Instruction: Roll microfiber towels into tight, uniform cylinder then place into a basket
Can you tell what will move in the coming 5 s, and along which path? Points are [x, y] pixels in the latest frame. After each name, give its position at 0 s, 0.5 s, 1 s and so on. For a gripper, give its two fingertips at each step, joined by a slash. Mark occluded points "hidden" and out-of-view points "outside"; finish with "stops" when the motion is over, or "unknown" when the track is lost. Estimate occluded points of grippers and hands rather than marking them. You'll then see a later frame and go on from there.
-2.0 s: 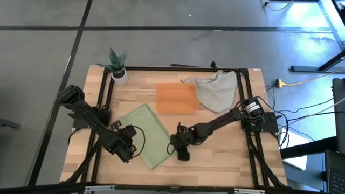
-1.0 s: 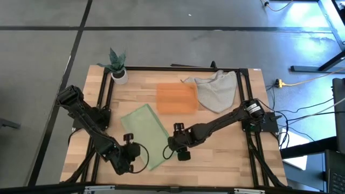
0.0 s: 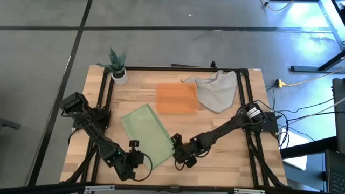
robot's left gripper: [143, 159]/[143, 162] [144, 159]/[144, 162] [144, 159]/[144, 162] [145, 161]/[145, 164] [146, 162]/[146, 165] [150, 163]/[149, 168] [150, 163]/[150, 167] [148, 165]/[147, 169] [151, 161]/[150, 165] stops
robot's right gripper: [177, 155]/[173, 150] [175, 151]/[172, 146] [173, 149]/[173, 148] [170, 147]/[170, 146] [167, 143]/[167, 142] [167, 144]/[167, 144] [166, 144]/[166, 144] [165, 140]/[166, 140] stops

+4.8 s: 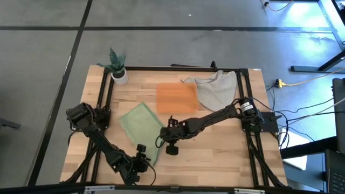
robot's left gripper: [151, 160]/[150, 164] [150, 160]/[150, 164] [150, 161]/[150, 163] [149, 163]/[149, 163] [144, 168]/[144, 168] [141, 166]/[141, 166] [138, 164]/[138, 164] [136, 162]/[136, 162] stops
robot's right gripper: [165, 139]/[165, 139] [165, 139]/[165, 139] [165, 139]/[165, 139] [168, 142]/[168, 142] [172, 149]/[172, 149] [170, 149]/[170, 148] [169, 157]/[167, 153] [169, 156]/[166, 152] [169, 158]/[166, 154] [168, 155]/[165, 151] [167, 150]/[166, 150]

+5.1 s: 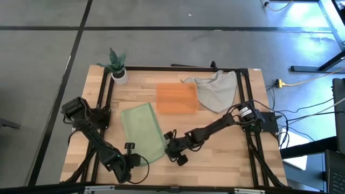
robot's left gripper: [136, 162]/[136, 162] [134, 164]/[134, 164] [135, 166]/[135, 166] [135, 165]/[135, 165] [132, 157]/[132, 157] [133, 156]/[133, 156] stops
robot's right gripper: [166, 151]/[166, 151] [164, 152]/[164, 152] [170, 159]/[170, 159] [165, 151]/[165, 151] [162, 145]/[162, 145] [160, 144]/[160, 142] [157, 144]/[156, 140] [159, 154]/[157, 151] [156, 151]/[155, 148] [154, 146]/[152, 142] [153, 144]/[152, 140]

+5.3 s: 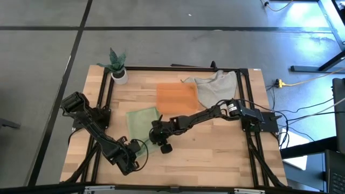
robot's left gripper: [134, 153]/[135, 155] [126, 151]/[127, 153] [137, 158]/[137, 160] [136, 158]/[136, 161] [136, 158]/[136, 161] [136, 157]/[136, 160] [136, 157]/[136, 160] [136, 158]/[136, 161] [136, 158]/[136, 161] [138, 150]/[138, 153] [137, 139]/[137, 142]
robot's right gripper: [153, 144]/[152, 140] [153, 142]/[151, 138] [153, 142]/[152, 138] [159, 151]/[157, 147] [160, 150]/[158, 147] [160, 148]/[159, 146] [159, 152]/[159, 152] [156, 148]/[156, 148] [152, 136]/[152, 136] [152, 135]/[152, 135] [152, 132]/[152, 132]

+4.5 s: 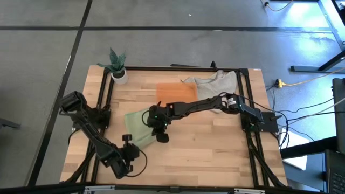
green microfiber towel: [142, 128] [142, 127] [142, 125] [141, 124] [141, 123] [141, 123] [141, 123] [141, 124] [142, 127] [140, 132] [139, 137]
robot's left gripper: [138, 150]/[138, 153] [137, 139]/[137, 142] [138, 134]/[138, 137] [135, 131]/[136, 133] [135, 132]/[136, 134] [135, 132]/[136, 134] [135, 133]/[136, 134] [135, 133]/[136, 135] [135, 137]/[135, 139] [132, 146]/[133, 147] [131, 151]/[131, 152]
robot's right gripper: [152, 135]/[152, 135] [152, 132]/[152, 132] [153, 128]/[153, 128] [152, 124]/[152, 124] [151, 125]/[151, 122] [153, 123]/[153, 116] [155, 132]/[153, 125] [156, 129]/[154, 122] [157, 133]/[156, 127] [156, 137]/[154, 130] [155, 138]/[152, 131]

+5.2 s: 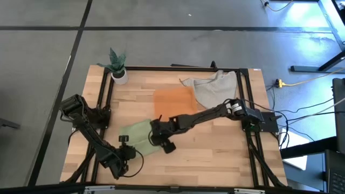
robot's left gripper: [132, 152]/[132, 153] [132, 150]/[133, 153] [132, 149]/[132, 152] [130, 149]/[130, 152] [130, 149]/[130, 152] [130, 149]/[130, 152] [130, 149]/[130, 152] [129, 147]/[129, 150] [128, 147]/[129, 150] [133, 154]/[133, 157] [137, 161]/[137, 165]
robot's right gripper: [156, 145]/[152, 138] [157, 151]/[153, 145] [156, 153]/[152, 146] [155, 154]/[151, 147] [155, 151]/[151, 145] [153, 143]/[152, 142] [157, 151]/[157, 150] [159, 150]/[159, 149] [158, 146]/[158, 145] stops

